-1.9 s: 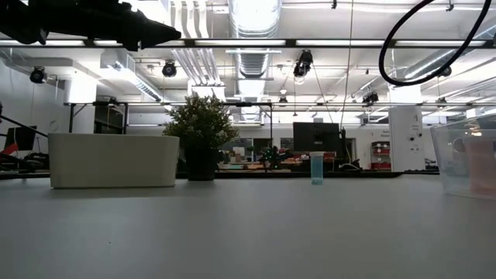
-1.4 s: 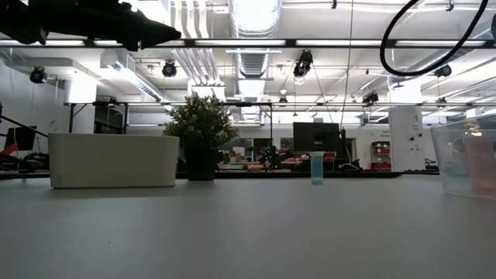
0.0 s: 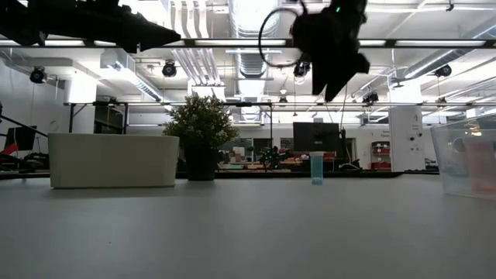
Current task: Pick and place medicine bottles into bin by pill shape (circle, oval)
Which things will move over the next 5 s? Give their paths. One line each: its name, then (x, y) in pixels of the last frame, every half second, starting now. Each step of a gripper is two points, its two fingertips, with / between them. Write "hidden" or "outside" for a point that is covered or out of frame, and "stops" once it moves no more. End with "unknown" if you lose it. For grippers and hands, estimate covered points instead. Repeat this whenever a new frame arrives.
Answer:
blue translucent medicine bottle: (317, 168) (317, 168) (317, 168) (317, 168) (317, 168) (316, 164) (328, 140) (376, 75) hidden hidden hidden
robot's right gripper: (319, 93)/(329, 99) (311, 130)/(321, 132) (312, 139)/(322, 140) (313, 158)/(322, 157) (315, 157)/(321, 157) (316, 157)/(320, 157) (319, 131)/(324, 133) (376, 61)/(378, 70) outside outside outside

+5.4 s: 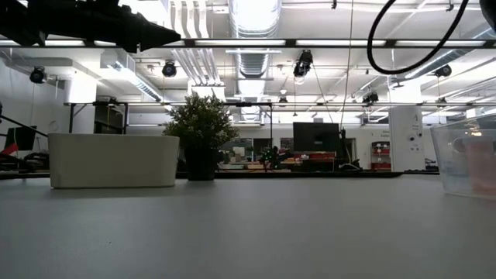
robot's left gripper: (174, 33)/(178, 36) (174, 33)/(178, 36) (174, 33)/(178, 36) (174, 33)/(178, 36) (174, 33)/(178, 36) (174, 32)/(178, 35) (179, 25)/(182, 25) (190, 23)/(190, 12) (199, 40)/(201, 16) outside outside
robot's right gripper: outside outside outside outside outside (460, 18)/(466, 45) (319, 6)/(316, 18) (298, 5)/(293, 11) (308, 2)/(302, 7) outside/(307, 2) outside/(307, 4)

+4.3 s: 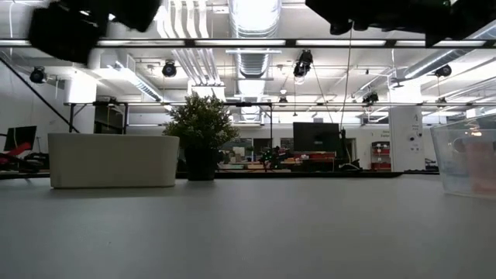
clear medicine bottle: hidden hidden hidden hidden hidden hidden (71, 98) (83, 108) (95, 118) (94, 135) (93, 148)
robot's left gripper: (94, 60)/(108, 32) outside outside outside outside outside (90, 88)/(87, 84) (110, 99)/(107, 98) (91, 113)/(88, 112) (89, 131)/(86, 131) (88, 144)/(85, 144)
robot's right gripper: outside/(307, 1) outside/(307, 3) (313, 2)/(307, 7) (313, 4)/(307, 10) (313, 6)/(307, 11) (313, 6)/(307, 11) (314, 12)/(307, 16) (314, 14)/(307, 19) (314, 16)/(307, 20) stops

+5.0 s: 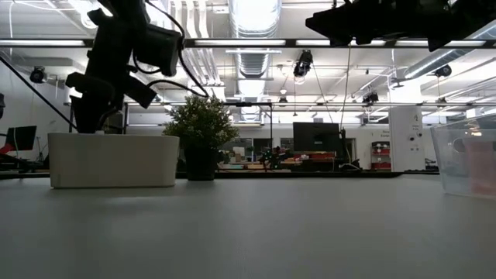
robot's left gripper: (88, 144)/(85, 144) (85, 150)/(81, 150) (91, 151)/(88, 152) (92, 151)/(86, 152) (109, 137)/(106, 137) (116, 135)/(114, 134) (120, 116)/(129, 111) (112, 149)/(118, 148) (120, 156)/(128, 156) (114, 165)/(122, 165) (112, 168)/(118, 169)
robot's right gripper: (314, 19)/(307, 23) (314, 19)/(307, 23) (314, 19)/(307, 23) (314, 19)/(307, 23) (314, 19)/(307, 23) (315, 23)/(308, 26) (308, 33)/(307, 35) (306, 45)/(306, 45) (306, 48)/(306, 48) stops

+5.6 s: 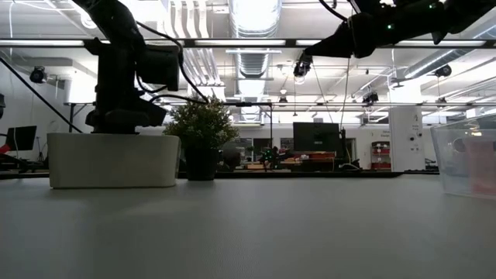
robot's left gripper: (112, 172)/(114, 172) (120, 153)/(120, 153) (113, 147)/(113, 146) (117, 156)/(117, 154) (117, 155)/(110, 155) (120, 165)/(111, 165) (127, 164)/(108, 166) (132, 172)/(114, 175) (130, 170)/(121, 172) (147, 146)/(139, 148) (142, 165)/(137, 166)
robot's right gripper: (307, 50)/(307, 50) (307, 50)/(307, 50) (315, 36)/(318, 34) (324, 42)/(329, 39) (325, 49)/(330, 46) (326, 50)/(331, 47) (326, 52)/(331, 48) (330, 49)/(335, 45) (332, 47)/(336, 44) stops

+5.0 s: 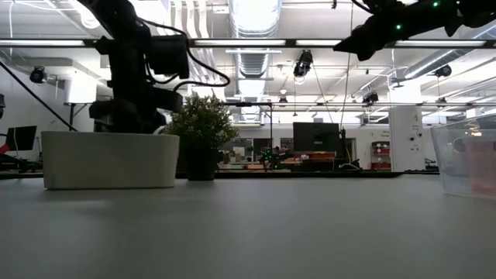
white plastic bin: (109, 160) (109, 160) (112, 160) (116, 160) (118, 160) (118, 160) (121, 160) (127, 160) stops
robot's left gripper: (142, 165)/(137, 166) (146, 162)/(139, 163) (149, 173)/(139, 175) (147, 173)/(142, 174) (152, 154)/(149, 155) (151, 163)/(147, 164) (158, 170)/(151, 173) (156, 178)/(151, 180) (152, 165)/(147, 167) (175, 107)/(171, 110) outside
robot's right gripper: (335, 45)/(339, 42) (335, 46)/(340, 43) (335, 46)/(340, 43) (335, 46)/(340, 42) (335, 45)/(340, 42) (335, 45)/(340, 42) (335, 46)/(340, 42) (335, 45)/(340, 42) (335, 45)/(340, 42) (329, 39)/(333, 38) (300, 19)/(298, 25)

